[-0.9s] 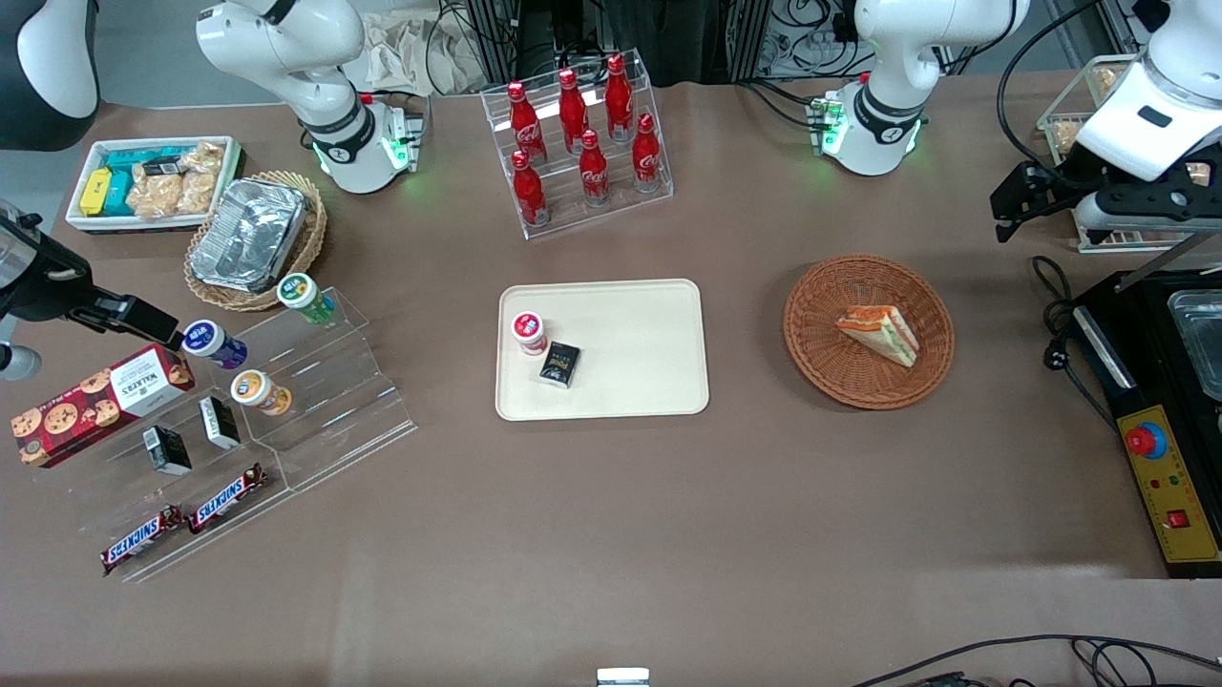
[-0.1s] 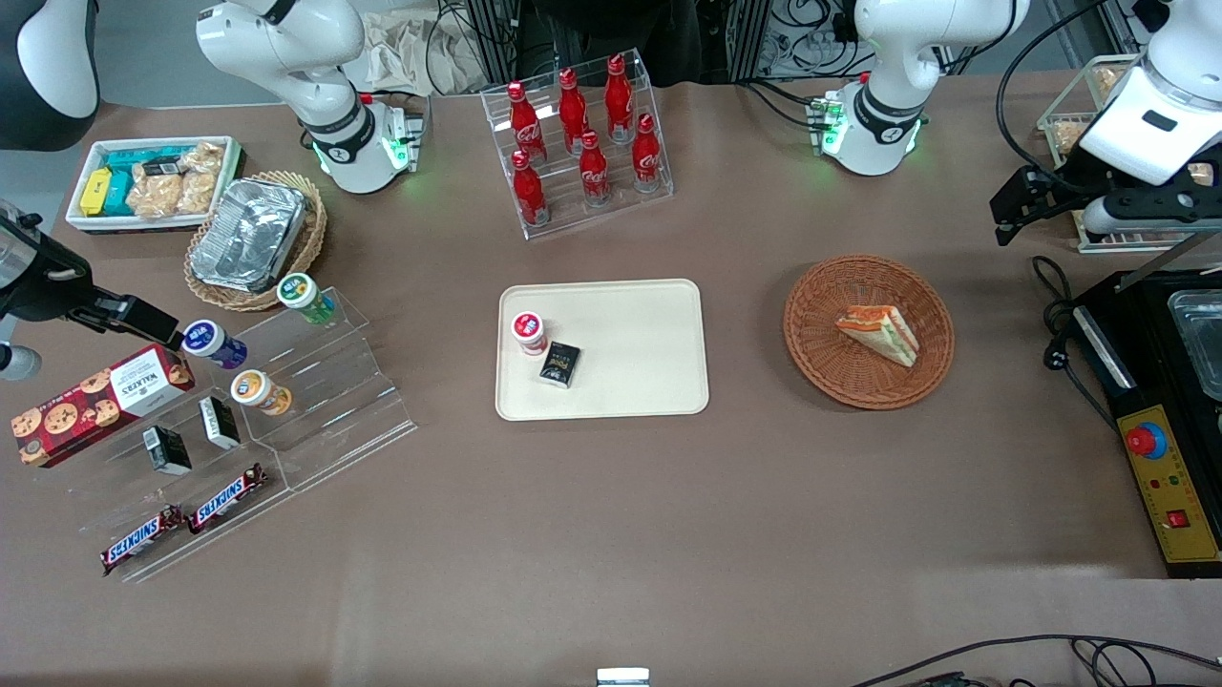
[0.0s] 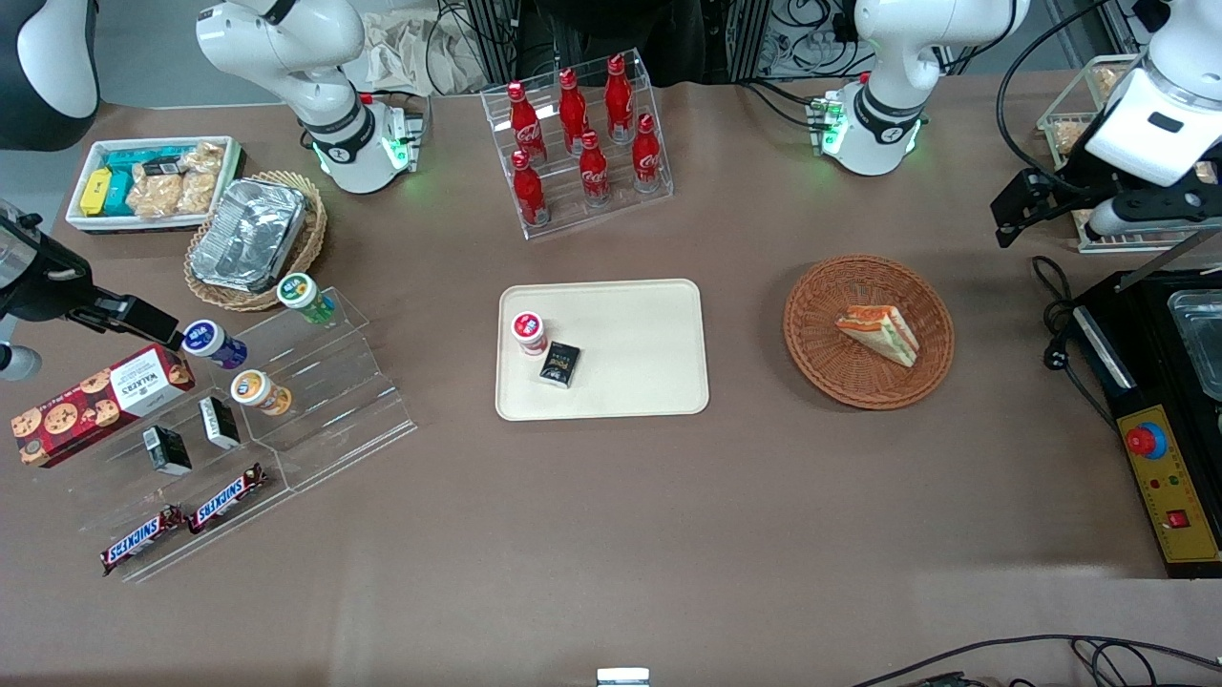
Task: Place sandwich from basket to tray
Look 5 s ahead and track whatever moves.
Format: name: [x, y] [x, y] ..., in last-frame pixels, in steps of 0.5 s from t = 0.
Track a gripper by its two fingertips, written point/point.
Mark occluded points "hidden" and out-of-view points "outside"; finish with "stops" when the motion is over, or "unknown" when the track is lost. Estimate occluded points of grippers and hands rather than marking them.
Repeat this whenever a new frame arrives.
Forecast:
wrapped triangular sandwich: [880, 334] [880, 334] [880, 334] [880, 334] [880, 334] [880, 334] [880, 334] [880, 334] [893, 331] [924, 318] [912, 313]
gripper: [1003, 241]/[1083, 236] [986, 261]/[1045, 227] [946, 287]/[986, 239] [910, 318]/[940, 271] [893, 333]/[919, 289] [880, 339]/[904, 297] [869, 344]/[892, 305] [873, 337]/[883, 321] [884, 333]/[890, 323] [921, 310]/[930, 301] [902, 296]/[915, 290]

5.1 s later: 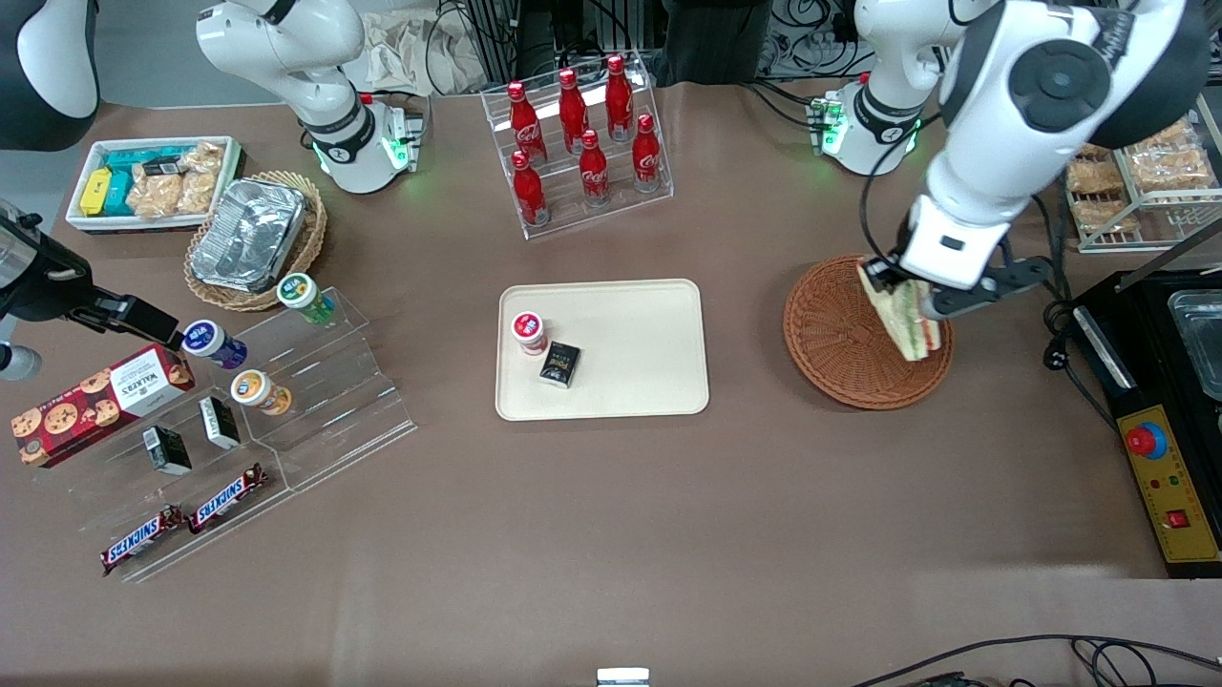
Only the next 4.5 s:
wrapped triangular sandwich: [903, 313] [832, 304] [755, 313] [699, 337] [677, 345] stops
gripper: [888, 290]/[902, 285] [815, 269]/[830, 267] [742, 283]/[756, 282] [689, 313]/[701, 314] [665, 324]/[677, 325] [669, 330]/[683, 331] [661, 328]/[710, 326] [749, 316]/[812, 307] [851, 296]/[922, 289] [935, 267]/[1008, 265]

